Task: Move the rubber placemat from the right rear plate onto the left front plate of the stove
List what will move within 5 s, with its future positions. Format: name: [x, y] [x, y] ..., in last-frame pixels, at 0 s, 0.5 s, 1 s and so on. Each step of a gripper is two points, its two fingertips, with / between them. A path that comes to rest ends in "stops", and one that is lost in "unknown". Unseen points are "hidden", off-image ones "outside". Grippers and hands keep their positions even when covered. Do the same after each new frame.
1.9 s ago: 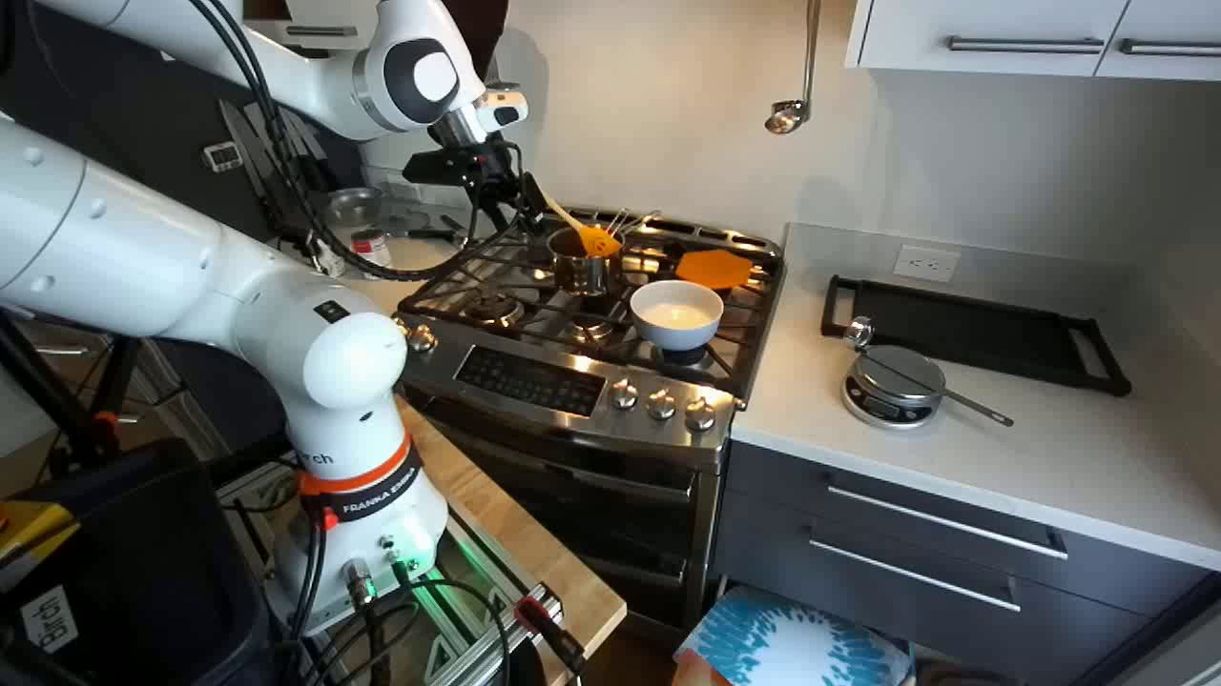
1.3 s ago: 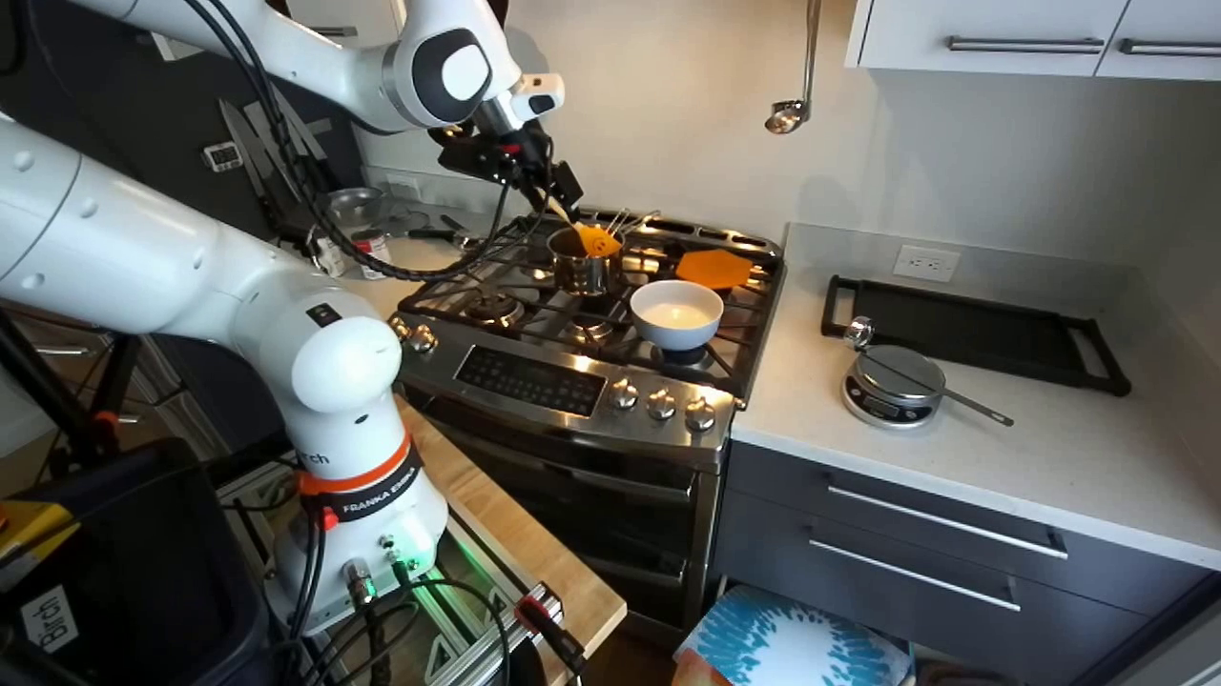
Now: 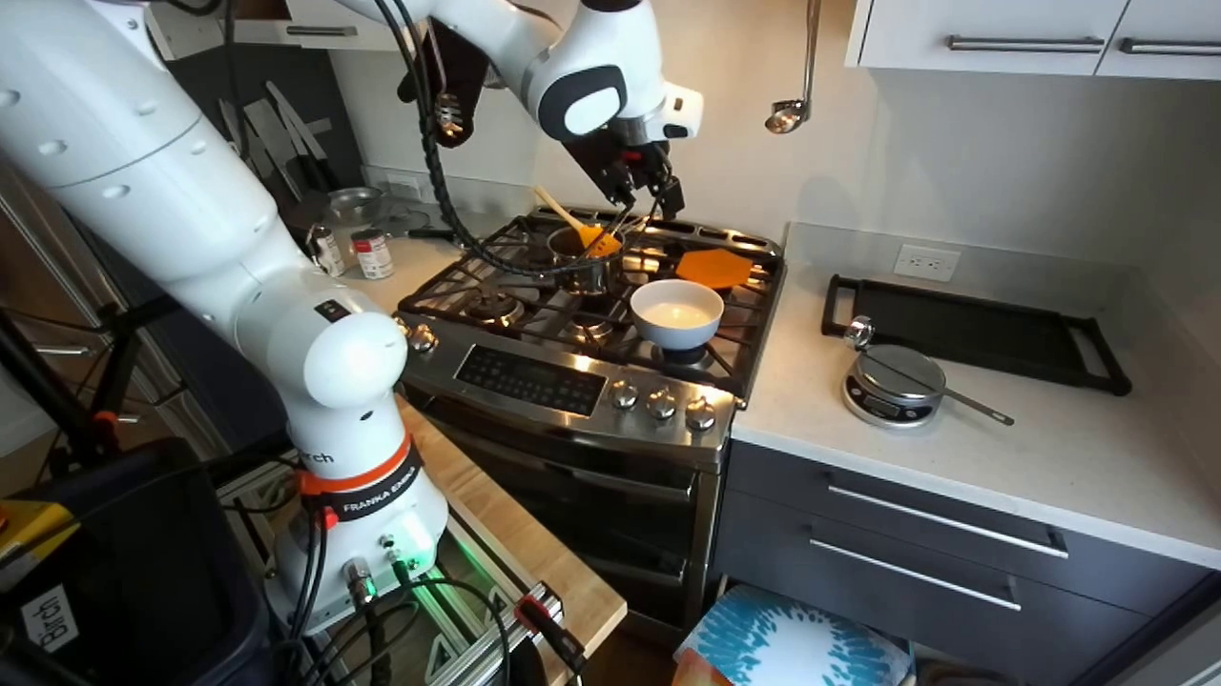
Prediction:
gripper: [670, 219]/[641, 190] [728, 242]/[704, 204] [735, 240]/[711, 203] [762, 257]/[741, 219] [748, 284]/[732, 249] [755, 290]/[738, 255] [758, 292]/[735, 263] [740, 291]/[720, 262] [735, 290]/[724, 274] [730, 280]/[728, 277] [725, 246]/[724, 245]

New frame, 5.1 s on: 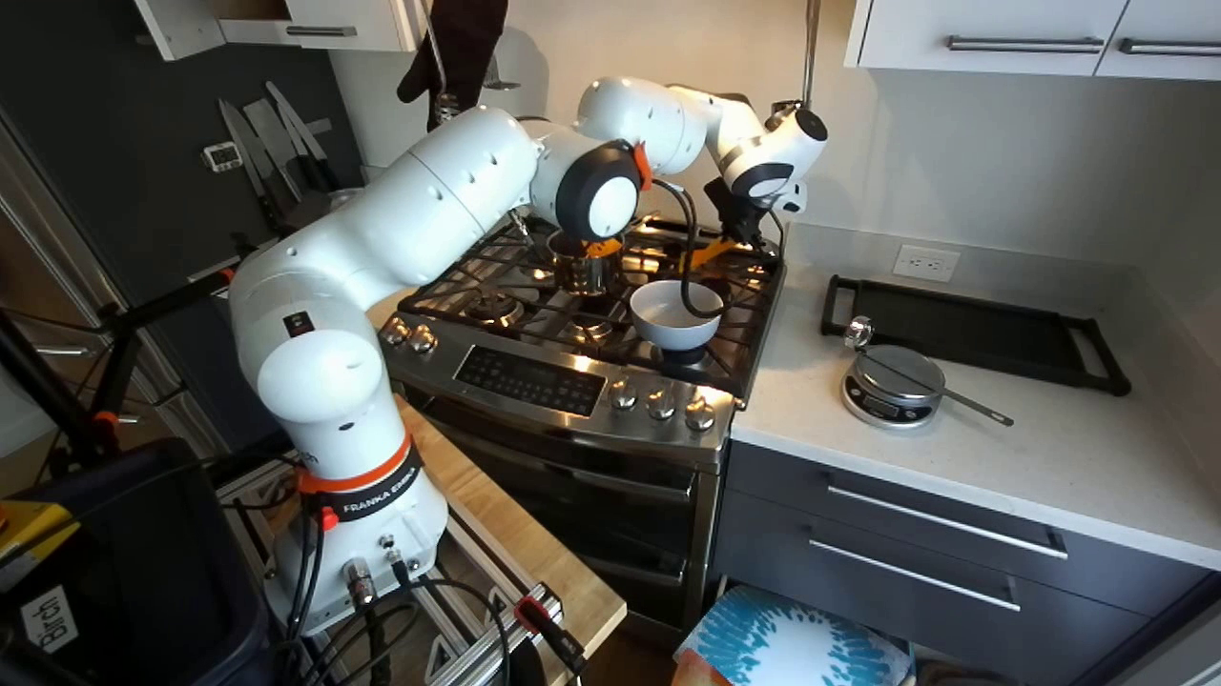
orange hexagonal rubber placemat: [712, 253] [720, 241] [707, 236] [689, 234] [670, 234] [639, 241] [612, 239] [585, 235] [564, 230] [562, 222] [552, 204]
gripper: [725, 243]/[723, 241] [728, 229]/[727, 227] [692, 206]/[691, 205] [675, 203]/[674, 202] [664, 210]/[663, 209] [640, 217]/[638, 216] [606, 222]/[604, 221] [568, 207]/[567, 207] [563, 201]/[562, 201] [558, 190]/[556, 189] [550, 174]/[549, 173]

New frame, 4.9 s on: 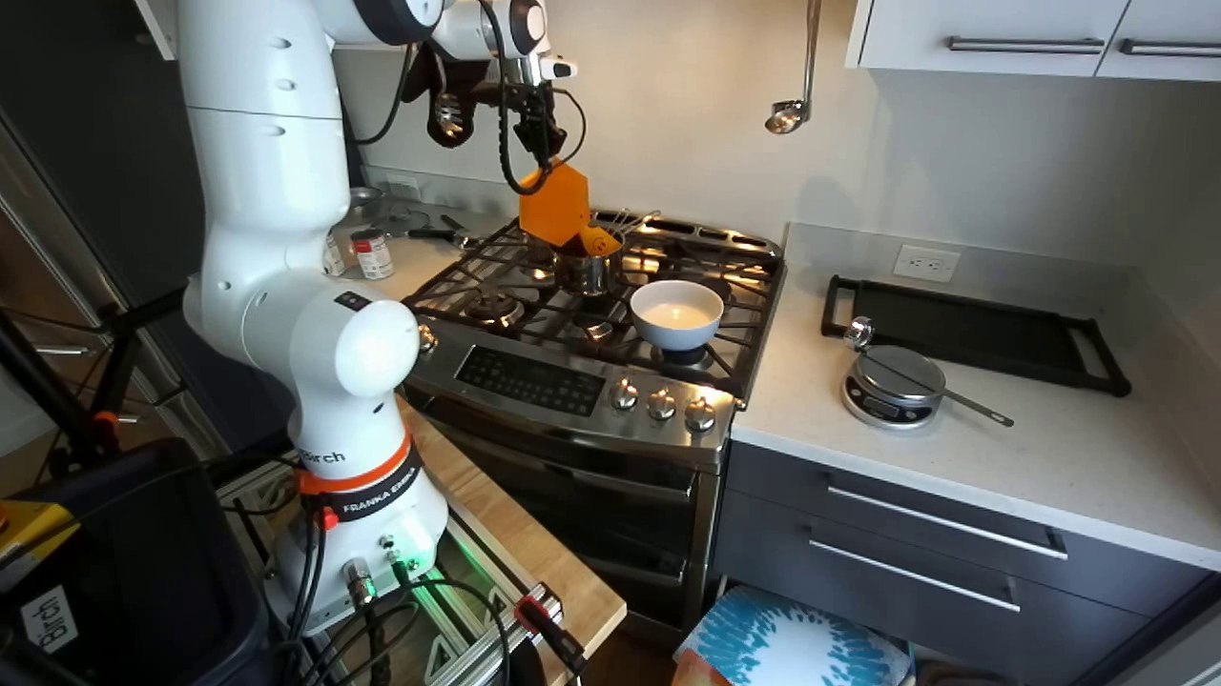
orange hexagonal rubber placemat: [553, 204] [543, 207] [508, 216] [483, 226] [487, 231] [488, 233] [471, 227] [434, 235] [408, 241] [410, 247] [406, 254]
gripper: [550, 174]/[548, 173] [545, 178]/[542, 177] [501, 187]/[499, 187] [484, 195]/[482, 194] [493, 199]/[491, 198] [492, 206]/[491, 206] [473, 194]/[471, 193] [437, 206]/[434, 205] [404, 210]/[401, 210] [416, 214]/[414, 213] [416, 225]/[414, 224]

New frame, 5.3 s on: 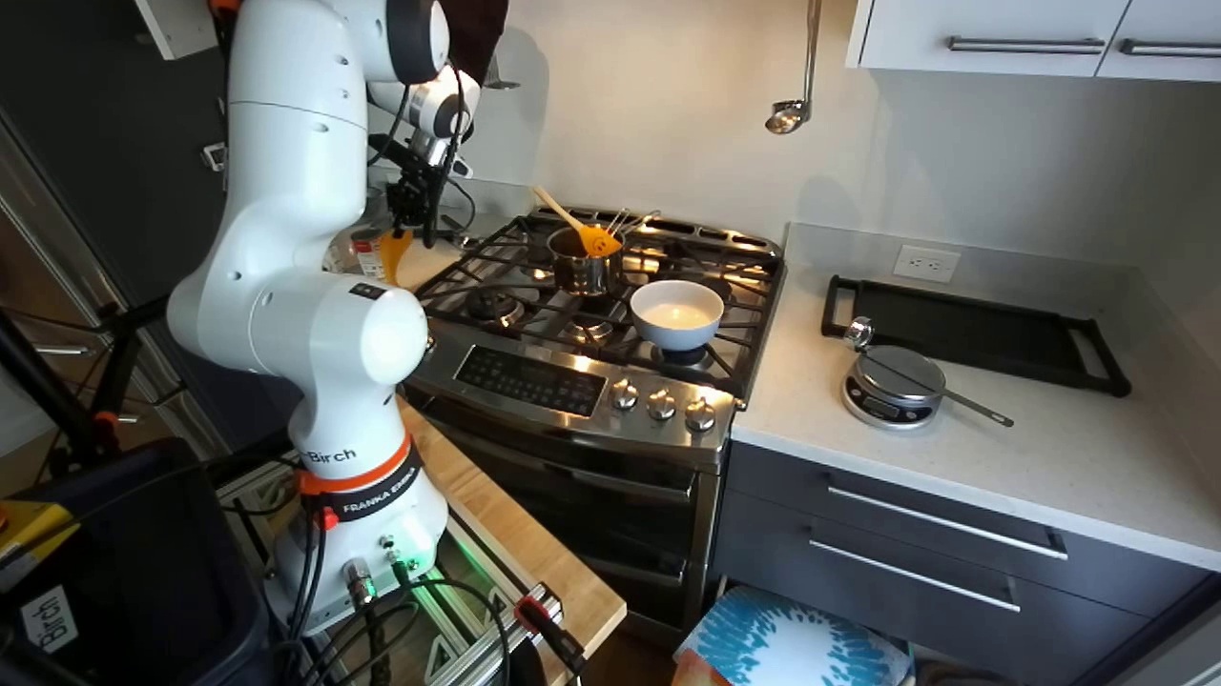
orange hexagonal rubber placemat: [395, 259] [391, 266] [393, 273] [433, 276] [462, 283] [476, 295] [486, 301] stops
gripper: [399, 238]/[397, 237] [391, 256]/[390, 255] [395, 257]/[394, 256] [453, 256]/[452, 255] [481, 262]/[479, 261] [504, 270]/[501, 270] [514, 259]/[492, 259] [479, 231]/[441, 227] [467, 235]/[432, 229] [405, 242]/[383, 236] [400, 247]/[382, 242]

